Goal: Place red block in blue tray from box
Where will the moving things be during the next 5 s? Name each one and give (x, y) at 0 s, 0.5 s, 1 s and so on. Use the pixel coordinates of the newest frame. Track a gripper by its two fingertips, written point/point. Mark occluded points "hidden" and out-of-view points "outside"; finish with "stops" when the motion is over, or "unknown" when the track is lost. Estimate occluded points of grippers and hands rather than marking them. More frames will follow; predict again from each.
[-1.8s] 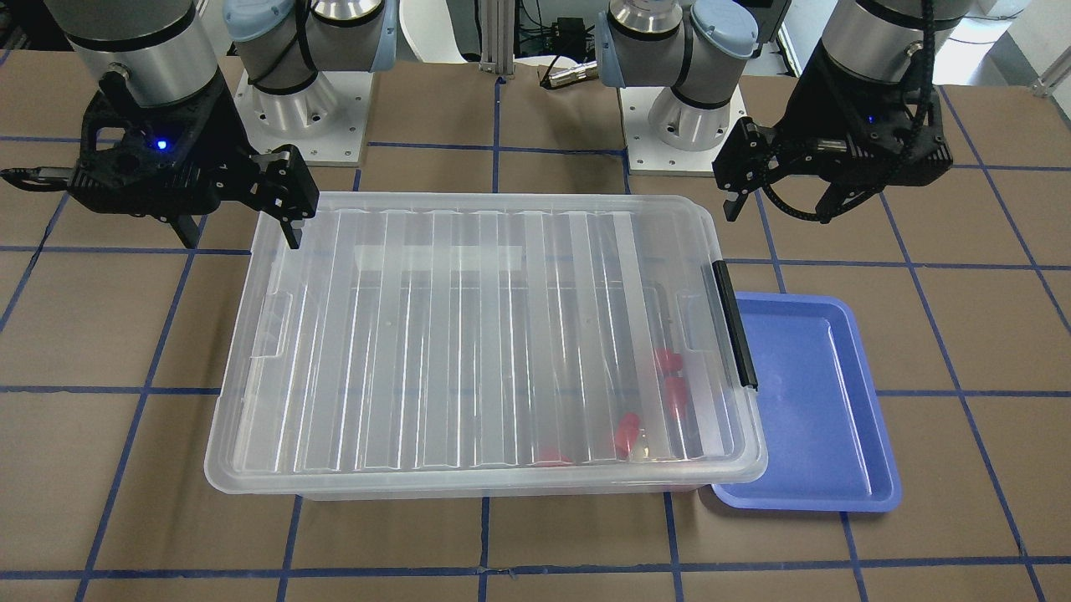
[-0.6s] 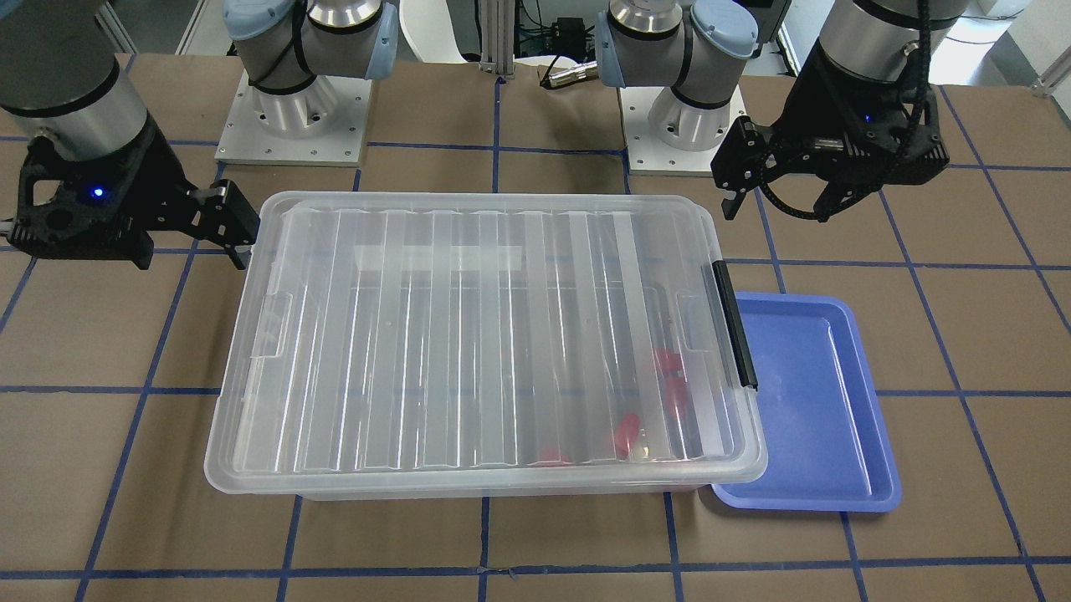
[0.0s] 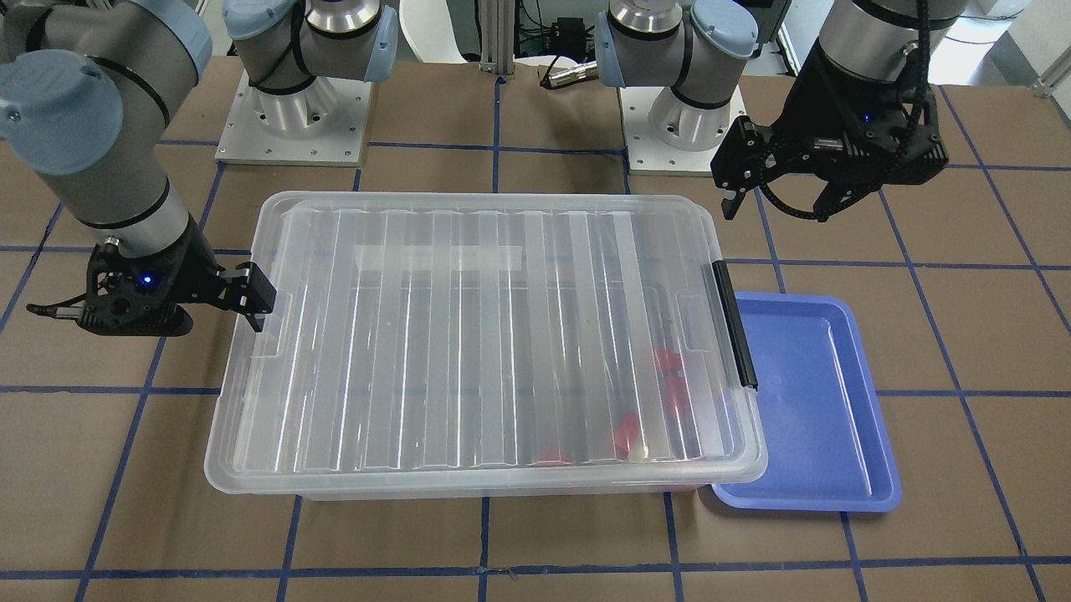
clear plastic box lid: (485, 336) (478, 336) (447, 336) (401, 335) (340, 330) (304, 327) stops
robot's left gripper: (813, 217)/(730, 215) (813, 217)/(729, 215) (811, 217)/(727, 215) (809, 217)/(725, 215) (804, 222)/(721, 219) (774, 258)/(695, 253) (698, 338)/(629, 326) (676, 372)/(611, 359) (665, 391)/(603, 378) (657, 407)/(597, 394) (655, 422)/(596, 409)
robot's right gripper: (258, 323)/(180, 323) (257, 338)/(182, 339) (210, 343)/(132, 345) (151, 340)/(70, 345) (101, 332)/(18, 339) (70, 324)/outside (67, 323)/outside (20, 293)/outside outside (63, 194)/outside (241, 214)/(144, 214)

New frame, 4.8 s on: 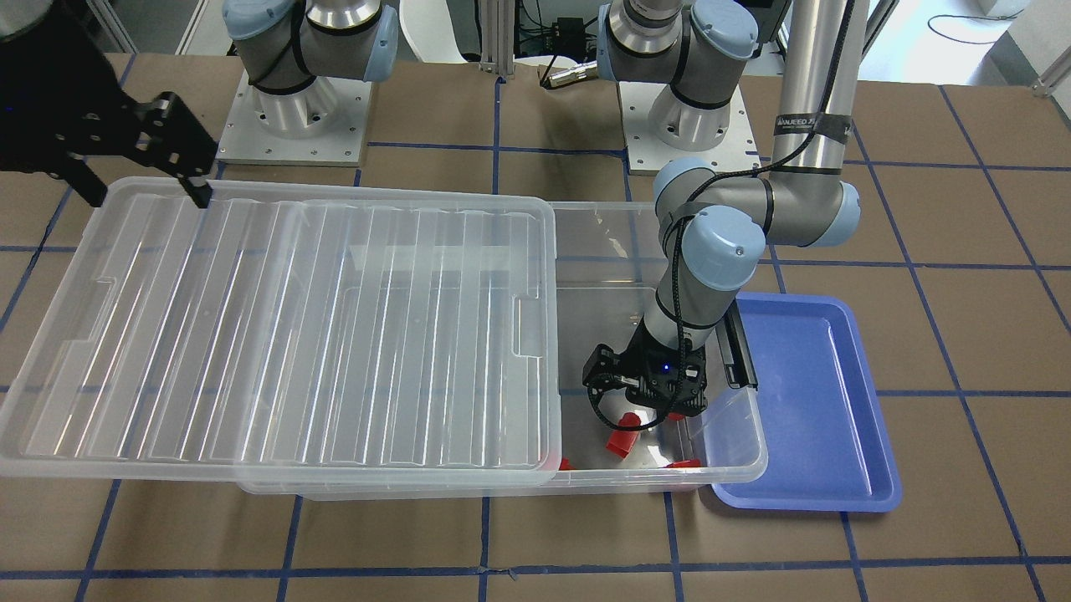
red block: (624, 435) (624, 435) (624, 435) (627, 432) (630, 429) (681, 397) (741, 361) (788, 345) (814, 366) (818, 382) (795, 390)
robot's left gripper: (656, 416)/(596, 403) (654, 433)/(595, 418) (639, 436)/(606, 427) (634, 435)/(612, 430) (641, 429)/(617, 423) (656, 398)/(631, 393) (711, 346)/(684, 341) (839, 332)/(815, 332) (856, 364)/(835, 361) (825, 378)/(805, 373) (821, 381)/(793, 374)
robot's right gripper: (198, 203)/(101, 201) (271, 229)/(175, 231) (275, 219)/(180, 221) (273, 213)/(178, 214) (279, 208)/(186, 210) (285, 213)/(195, 214) (284, 214)/(194, 215) (283, 215)/(193, 216) (167, 241)/(69, 247) (1, 247)/outside (13, 300)/outside

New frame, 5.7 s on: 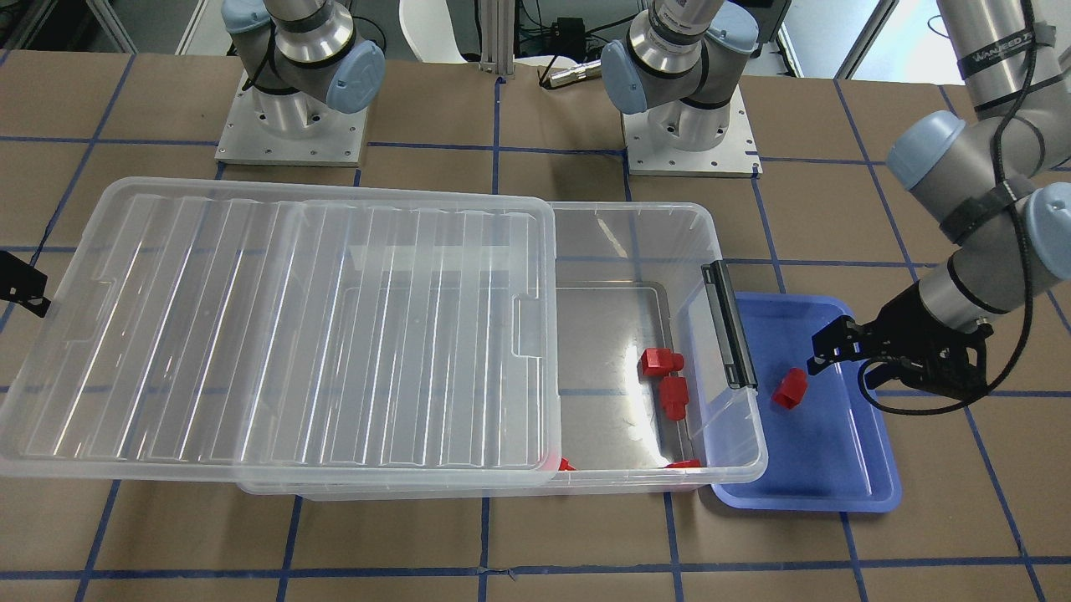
clear plastic box lid: (296, 326) (335, 331) (399, 336) (461, 336) (474, 336) (484, 336) stops
robot's left gripper: (875, 375)/(819, 362) (882, 307)/(803, 293) (792, 265)/(707, 262) (791, 251)/(707, 251) (797, 250)/(713, 251) (811, 250)/(727, 253) (813, 250)/(729, 253) stops
robot's right gripper: (46, 310)/outside (85, 319)/(8, 326) (152, 332)/(76, 336) (209, 343)/(133, 345) (228, 345)/(152, 347) (190, 326)/(103, 328) (178, 216)/(83, 216) (289, 196)/(198, 193) (318, 197)/(228, 195) stops

